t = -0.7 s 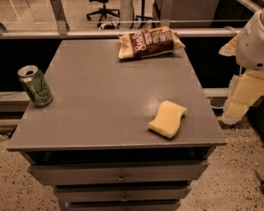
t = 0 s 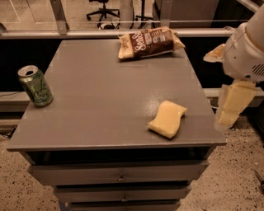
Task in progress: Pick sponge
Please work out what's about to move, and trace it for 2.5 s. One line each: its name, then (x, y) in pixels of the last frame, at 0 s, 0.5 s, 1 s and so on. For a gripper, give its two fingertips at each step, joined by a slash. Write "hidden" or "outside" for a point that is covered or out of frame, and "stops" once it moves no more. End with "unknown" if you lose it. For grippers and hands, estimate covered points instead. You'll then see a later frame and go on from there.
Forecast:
robot gripper: (204, 59)/(219, 130) (186, 69)/(209, 136) (167, 79)/(198, 141) (154, 88)/(190, 146) (157, 105)/(178, 139) (157, 104)/(174, 132)

